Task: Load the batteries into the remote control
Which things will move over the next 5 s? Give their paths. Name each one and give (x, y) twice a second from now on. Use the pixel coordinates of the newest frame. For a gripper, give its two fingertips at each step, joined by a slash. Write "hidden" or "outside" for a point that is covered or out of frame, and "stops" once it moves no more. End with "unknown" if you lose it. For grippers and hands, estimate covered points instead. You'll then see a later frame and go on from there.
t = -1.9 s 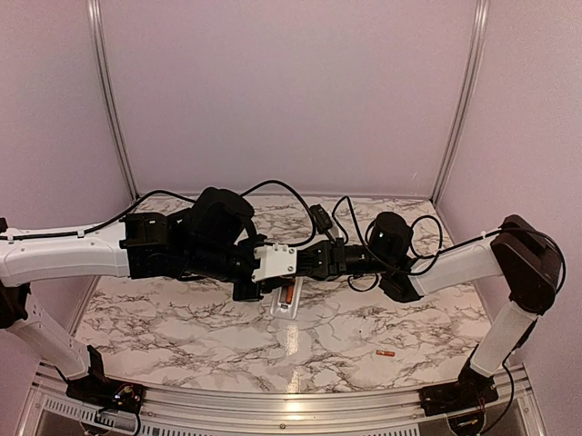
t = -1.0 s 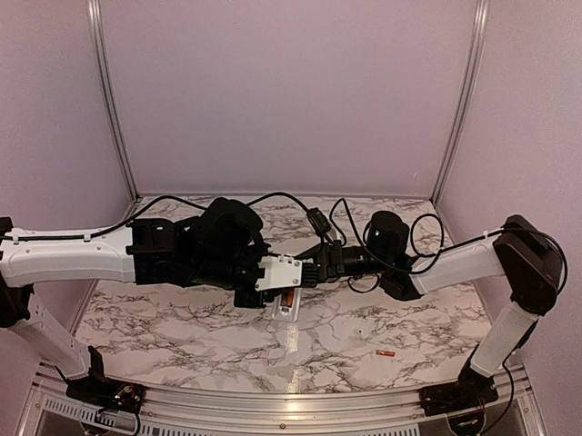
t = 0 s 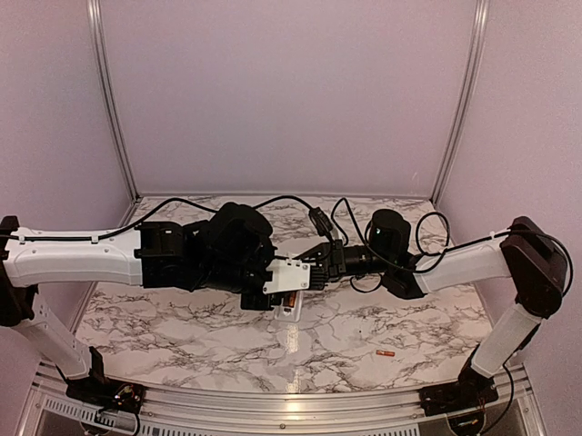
white remote control: (290, 284) (290, 281) (293, 274) (294, 270) (296, 265) (298, 261) (329, 249) (380, 227) (396, 223) (404, 222) (404, 223)
orange battery: (292, 295) (292, 291) (294, 283) (295, 279) (297, 274) (298, 269) (327, 257) (379, 234) (393, 230) (401, 228) (400, 229)
robot's left gripper: (295, 284)/(295, 290) (296, 288)/(296, 292) (292, 253)/(297, 276) (259, 227)/(283, 263) (278, 256)/(294, 281) (285, 257)/(297, 274) (274, 235)/(297, 267) (325, 291)/(332, 322) (360, 326)/(362, 352) (378, 341)/(380, 361) (384, 352)/(385, 361)
robot's right gripper: (287, 265)/(287, 267) (288, 260)/(288, 262) (291, 252)/(290, 253) (294, 246)/(293, 247) (294, 241)/(293, 242) (296, 239)/(295, 240) (330, 229)/(329, 230) (388, 207)/(389, 208) (403, 203)/(404, 204) (409, 203)/(411, 205) (408, 205)/(409, 207)

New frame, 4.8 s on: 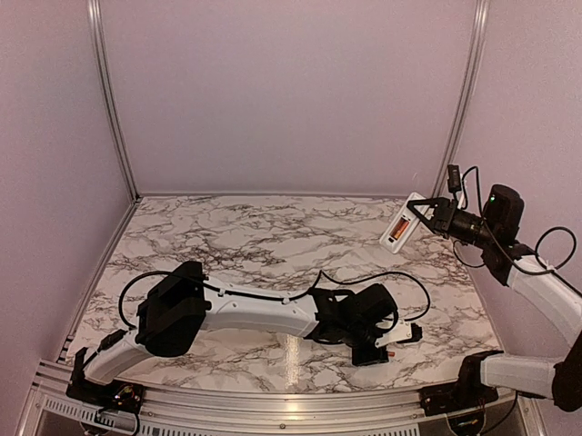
white remote control: (405, 223) (402, 223) (400, 223) (398, 223) (398, 224) (398, 227) (398, 225) (398, 226) (397, 230) (399, 234) (402, 239)
orange battery: (401, 229) (399, 229) (398, 230) (397, 230) (396, 231) (396, 233) (397, 233) (396, 233) (396, 236) (397, 240) (399, 244)
orange battery: (386, 353) hidden hidden hidden hidden hidden hidden (249, 312) stops
robot's left gripper: (384, 346)/(385, 362) (379, 352)/(379, 355) (298, 325)/(300, 327) (253, 280)/(257, 280) (246, 304)/(249, 303) (246, 316)/(249, 314) (245, 318)/(259, 311) (240, 270)/(279, 270) (248, 271)/(265, 306) (242, 280)/(243, 317) (252, 295)/(248, 319)
robot's right gripper: (409, 204)/(410, 206) (407, 205)/(408, 207) (404, 206)/(405, 208) (403, 205)/(404, 207) (403, 206)/(404, 208) (403, 208)/(404, 210) (404, 207)/(405, 209) (404, 207)/(405, 209) (404, 209)/(404, 210) (396, 228)/(397, 231) (405, 229)/(409, 232)

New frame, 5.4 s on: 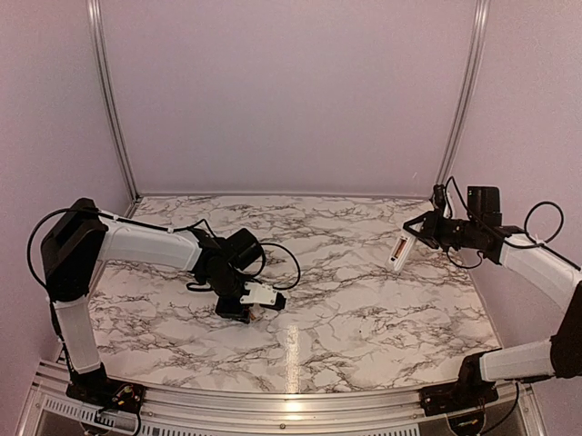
white remote control: (404, 243) (398, 244) (390, 244) (385, 241) (379, 239) (348, 260) (321, 279) (314, 284) (315, 286) (315, 290) (314, 292)
orange battery: (401, 248) (395, 249) (388, 250) (383, 247) (378, 245) (347, 266) (320, 285) (313, 289) (314, 292) (314, 294) (313, 296)
orange battery: (249, 312) hidden hidden (253, 323) (259, 239) (284, 259) (304, 286) (308, 289) (309, 292) stops
robot's left gripper: (250, 306)/(247, 322) (251, 315)/(250, 318) (250, 320)/(252, 329) (246, 324)/(247, 326) (259, 257)/(260, 260) (280, 254)/(283, 255) (299, 300)/(301, 300) (304, 298)/(306, 298) (301, 302)/(304, 302) (301, 301)/(304, 301) (296, 301)/(306, 302)
robot's right gripper: (405, 226)/(408, 229) (401, 225)/(404, 228) (390, 226)/(392, 228) (385, 222)/(387, 224) (381, 221)/(382, 222) (339, 236)/(340, 237) (318, 257)/(320, 260) (311, 263)/(313, 266) (314, 267)/(315, 270) stops

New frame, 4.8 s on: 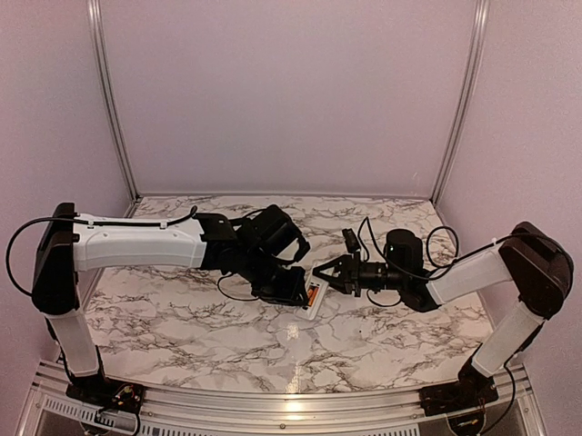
white remote control: (315, 292) (314, 292) (313, 292) (308, 296) (298, 305) stops
orange battery: (313, 296) (313, 296) (312, 297) (308, 302) (298, 310) (296, 313) hidden hidden hidden hidden hidden
orange battery: (309, 295) (308, 296) (307, 297) (303, 301) (293, 310) (290, 313) hidden hidden hidden hidden hidden
robot's left gripper: (299, 301)/(306, 302) (291, 298)/(309, 300) (264, 247)/(296, 260) (260, 251)/(280, 289) (280, 296)/(282, 314) (287, 314)/(287, 328) (288, 318)/(288, 330) (289, 315)/(289, 324) (291, 314)/(291, 321) stops
robot's right gripper: (314, 271)/(315, 275) (313, 271)/(314, 274) (312, 273)/(313, 277) (309, 269)/(309, 272) (292, 284)/(292, 287) stops

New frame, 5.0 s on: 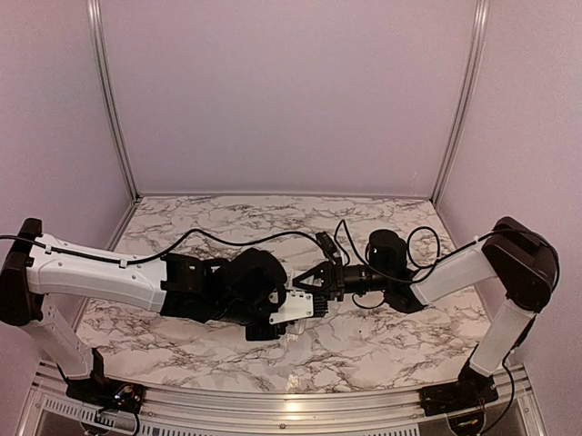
white remote control: (297, 303) (297, 304) (298, 302) (298, 295) (299, 287) (299, 284) (308, 276) (314, 278) (318, 280) (320, 279) (315, 289)
orange battery: hidden hidden hidden hidden (300, 295) (301, 292) (309, 283) (314, 285) (317, 287) hidden hidden
orange battery: hidden hidden hidden hidden (296, 294) (296, 291) (305, 282) (310, 284) (314, 286) hidden hidden
robot's left gripper: (290, 314)/(290, 318) (290, 314)/(290, 320) (289, 305)/(290, 316) (268, 271)/(282, 305) (280, 279)/(297, 295) (289, 287)/(297, 294) (274, 270)/(294, 284) (269, 266)/(294, 281) (300, 278)/(328, 297) (309, 277)/(332, 290) (306, 284)/(324, 296)
robot's right gripper: (293, 282)/(294, 285) (293, 283)/(294, 286) (293, 281)/(294, 284) (295, 278)/(295, 281) (297, 265)/(296, 267) (297, 264)/(296, 265) (309, 251)/(309, 252) (314, 257)/(315, 259) (317, 262)/(319, 264) (319, 260)/(321, 262) (322, 254)/(327, 262)

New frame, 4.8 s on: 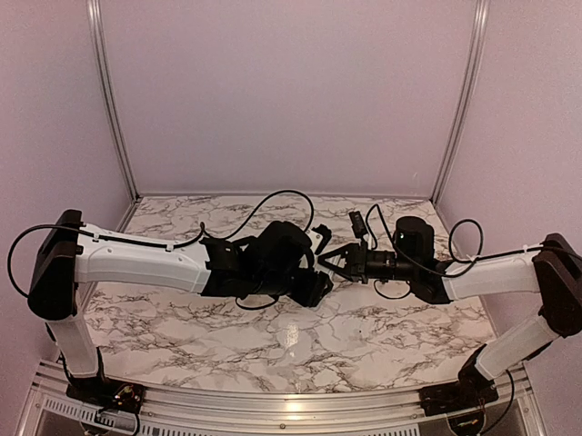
white remote control: (320, 279) (303, 312) (294, 335) stops
white battery cover: (266, 298) hidden hidden hidden (266, 298) (266, 298) (266, 298) (267, 297) (271, 289) (284, 268) (296, 248)
robot's left gripper: (311, 277)/(330, 288) (292, 306)/(307, 320) (288, 330)/(299, 346) (289, 325)/(301, 344) (261, 270)/(281, 284) (254, 273)/(266, 281) (263, 283)/(269, 289) (264, 287)/(267, 290) (265, 286)/(265, 286) (271, 227)/(272, 227) (285, 237)/(286, 237)
robot's right gripper: (320, 258)/(322, 261) (343, 243)/(353, 254) (352, 241)/(364, 251) (352, 243)/(365, 253) (356, 238)/(371, 245) (363, 230)/(382, 237) (360, 231)/(376, 236) (356, 234)/(369, 237) (352, 240)/(363, 243) (332, 245)/(339, 249) (311, 242)/(316, 245)

